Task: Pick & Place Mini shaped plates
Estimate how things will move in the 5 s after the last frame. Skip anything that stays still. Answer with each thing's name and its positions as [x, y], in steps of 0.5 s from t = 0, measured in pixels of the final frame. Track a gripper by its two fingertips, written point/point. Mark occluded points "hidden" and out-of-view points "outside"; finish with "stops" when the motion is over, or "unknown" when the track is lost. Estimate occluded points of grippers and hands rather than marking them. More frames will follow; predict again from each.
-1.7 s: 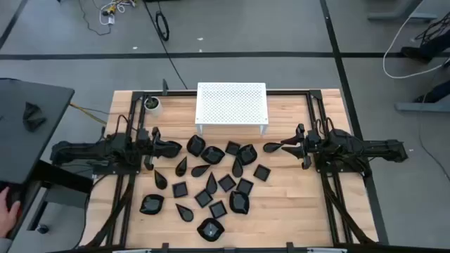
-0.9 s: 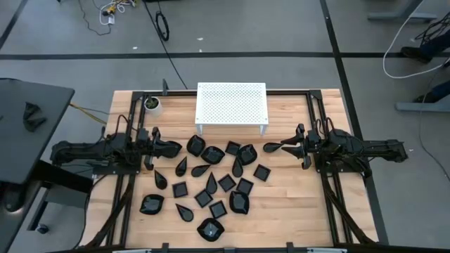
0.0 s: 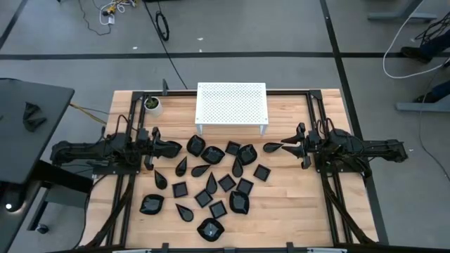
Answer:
black leaf-shaped plate: [247, 155] [247, 155] [247, 155] [247, 155] [247, 155] [246, 155] [244, 140] [242, 121] [239, 102] [228, 95] [225, 94]
robot's right gripper: [282, 147]/[281, 141] [292, 139]/[290, 135] [276, 147]/[275, 144] [255, 158]/[256, 154] [249, 170]/[248, 161] [249, 168]/[247, 161] [248, 165]/[248, 165] [250, 163]/[250, 162] [238, 112]/[238, 112] [228, 104]/[228, 103] [231, 99]/[232, 94]

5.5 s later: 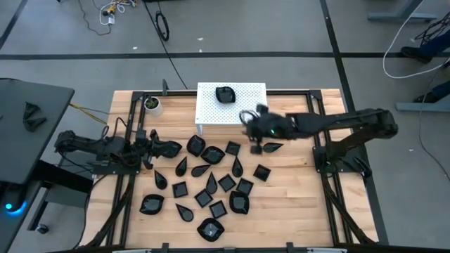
black square plate: [262, 173] [262, 173] [262, 173] [262, 174] [261, 177] [260, 177] [252, 165] [245, 141] [247, 112] [248, 95] [249, 95]
robot's right gripper: [242, 132]/[243, 126] [261, 169]/[264, 163] [264, 167]/[267, 163] [263, 169]/[264, 168] [264, 172]/[265, 169] [264, 174]/[264, 172] [259, 171]/[259, 171] [253, 112]/[253, 112] [254, 96]/[254, 96] [255, 96]/[257, 96] [252, 99]/[256, 96]

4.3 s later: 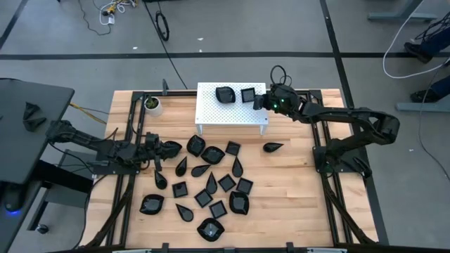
robot's left gripper: [179, 147]/[180, 148] [179, 147]/[180, 148] [180, 147]/[180, 147] [187, 147]/[187, 147] [197, 177]/[197, 177] [179, 194]/[181, 196] [161, 188]/[168, 191] [153, 185]/[161, 188] [157, 183]/[163, 184] [162, 180]/[163, 180] [160, 180]/[160, 180]
robot's right gripper: [255, 95]/[255, 95] [254, 94]/[258, 93] [247, 133]/[248, 127] [246, 164]/[247, 159] [245, 163]/[246, 158] [245, 163]/[245, 158] [245, 163]/[245, 158] [240, 167]/[240, 162] [238, 167]/[239, 162] [238, 167]/[239, 162] [244, 167]/[244, 162]

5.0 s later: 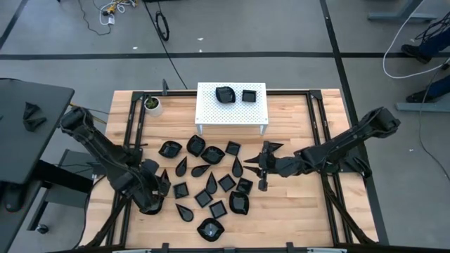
black teardrop plate: [165, 179] [184, 148] [204, 117] [207, 108] stops
black square plate: [245, 186] [245, 186] [245, 186] [245, 186] [245, 186] [245, 186] [245, 186] [244, 186] [244, 187] [246, 187] [247, 175]
robot's left gripper: [160, 180]/[160, 180] [194, 135]/[194, 135] [205, 111]/[205, 111] [202, 108]/[203, 108] [200, 107]/[204, 109] [193, 138]/[196, 142] [199, 161]/[202, 164] stops
robot's right gripper: [244, 167]/[244, 162] [247, 167]/[248, 162] [247, 168]/[247, 163] [247, 168]/[247, 163] [247, 168]/[247, 163] [245, 169]/[246, 165] [241, 169]/[244, 165] [247, 180]/[249, 174] [245, 184]/[246, 178] [245, 183]/[246, 181] [249, 177]/[249, 177]

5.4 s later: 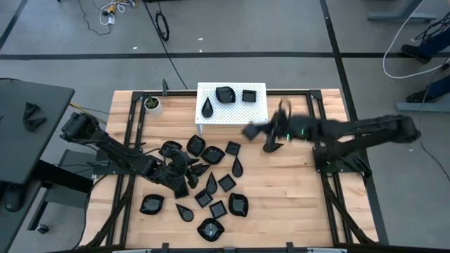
black square plate: [250, 131] [251, 110] [251, 88] [250, 90] [250, 95] stops
robot's right gripper: [255, 125]/[255, 125] [255, 86]/[255, 86] [256, 85]/[256, 85] [256, 89]/[256, 89] [255, 91]/[257, 92] [257, 89]/[260, 89] [257, 98]/[257, 98] [254, 99]/[254, 99] [263, 138]/[263, 138] [275, 155]/[279, 153] [275, 145]/[280, 144]

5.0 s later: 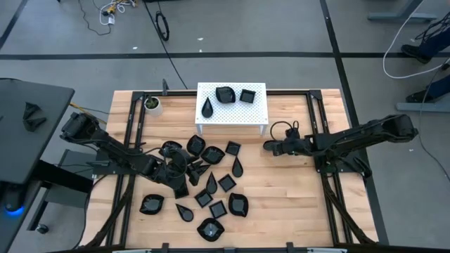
black teardrop plate: [272, 145] [271, 151] [270, 157] [249, 157] [240, 157] [234, 157] [227, 158] [213, 137] [206, 119] [206, 113] [205, 106]
robot's left gripper: [200, 157]/[203, 161] [200, 157]/[203, 161] [200, 158]/[203, 161] [212, 157]/[214, 162] [226, 157]/[229, 163] [228, 155]/[231, 161] [227, 156]/[228, 156] [208, 133]/[208, 133] [204, 103]/[204, 103] stops
robot's right gripper: [275, 145]/[280, 144] [276, 141]/[278, 141] [270, 150]/[270, 150] [250, 150]/[250, 150] [233, 152]/[233, 152] [232, 153]/[232, 153] [230, 156]/[232, 154] [238, 159]/[243, 153] [236, 161]/[240, 155] stops

